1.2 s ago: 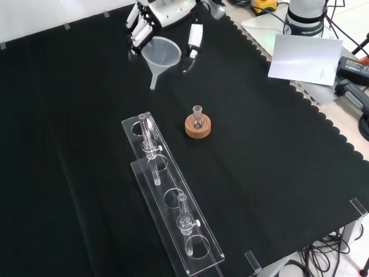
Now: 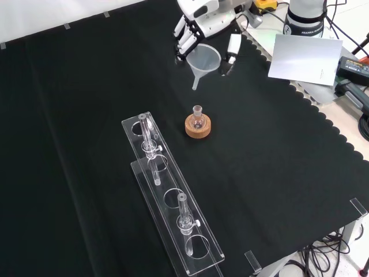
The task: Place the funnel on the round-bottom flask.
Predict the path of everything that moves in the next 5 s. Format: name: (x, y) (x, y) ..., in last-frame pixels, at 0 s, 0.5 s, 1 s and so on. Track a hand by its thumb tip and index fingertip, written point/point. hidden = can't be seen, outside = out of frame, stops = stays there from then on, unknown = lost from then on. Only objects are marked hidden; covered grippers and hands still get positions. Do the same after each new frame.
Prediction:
translucent plastic funnel: (203, 62) (204, 75) (204, 81) (204, 85) (203, 89) (202, 92) (202, 93) (201, 95) stops
white five-fingered robot hand: (223, 74)/(179, 62) (224, 86)/(182, 77) (223, 92)/(182, 84) (223, 95)/(182, 88) (222, 98)/(182, 92) (222, 102)/(181, 96) (220, 104)/(181, 98) (220, 105)/(180, 100) (219, 106)/(180, 102) stops

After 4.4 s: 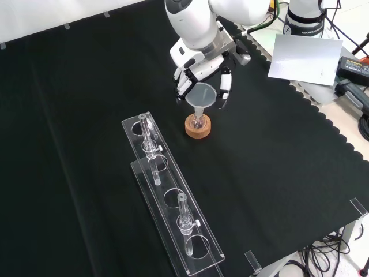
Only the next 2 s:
white five-fingered robot hand: (220, 107)/(180, 103) (220, 106)/(178, 101) (220, 105)/(176, 100) (221, 101)/(172, 94) (228, 87)/(173, 78)

